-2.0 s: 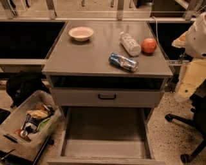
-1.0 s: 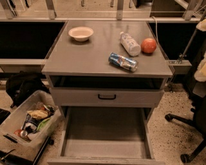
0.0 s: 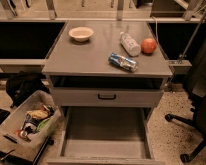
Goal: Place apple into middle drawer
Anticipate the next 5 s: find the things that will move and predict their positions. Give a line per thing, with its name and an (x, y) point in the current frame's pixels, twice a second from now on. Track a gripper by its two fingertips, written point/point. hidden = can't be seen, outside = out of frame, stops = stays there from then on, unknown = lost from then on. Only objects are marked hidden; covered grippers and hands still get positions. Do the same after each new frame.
yellow-fingered robot gripper: outside outside outside outside (205, 37)/(205, 29) (205, 32)/(205, 23) (204, 30)/(205, 21) (193, 39)/(204, 27) (183, 48)/(200, 32) (177, 53)/(195, 35) (174, 51)/(191, 33)

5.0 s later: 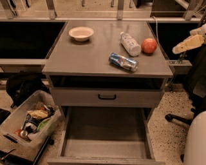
yellow-fingered robot gripper: (174, 51)/(191, 33) (165, 44)/(175, 29) (162, 43)/(170, 28) (159, 43)/(167, 29) (153, 42)/(163, 31) (148, 42)/(159, 34) (144, 43)/(155, 36) (139, 52)/(148, 41) (139, 51)/(148, 42) (140, 50)/(147, 42) (141, 50)/(147, 42)

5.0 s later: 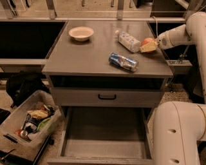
red apple: (149, 45) (161, 34) (174, 24) (188, 12) (192, 9) (193, 11) (203, 13) (205, 13) (205, 13) (205, 18) hidden
yellow-fingered robot gripper: (141, 50)/(147, 42) (152, 40)/(159, 32) (163, 30)/(170, 21) (176, 19)/(183, 10) (179, 16)/(187, 7) (181, 19)/(188, 9) (191, 21)/(198, 10) (196, 21)/(203, 11) (198, 21)/(205, 10) (201, 25)/(205, 15) outside

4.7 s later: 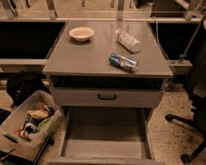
red apple: hidden hidden hidden hidden hidden (205, 56) (201, 73) (192, 86) (166, 112) (144, 133) (135, 140)
yellow-fingered robot gripper: (205, 25)/(205, 15) outside outside outside outside (195, 66)/(203, 50) (184, 83)/(199, 66) (175, 95)/(192, 77) (151, 119)/(167, 102) (131, 140)/(145, 125) (124, 147)/(136, 132)

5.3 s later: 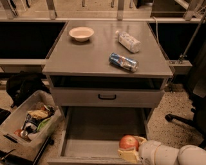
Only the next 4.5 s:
red apple: (129, 144) (126, 142) (120, 134) (120, 133) (119, 132) (118, 132) (117, 135) stops
yellow-fingered robot gripper: (119, 151)/(130, 137) (116, 148)/(128, 135) (111, 139)/(122, 129) (111, 138)/(122, 128) (111, 136)/(121, 128) (111, 136)/(121, 128) (110, 139)/(120, 132) stops

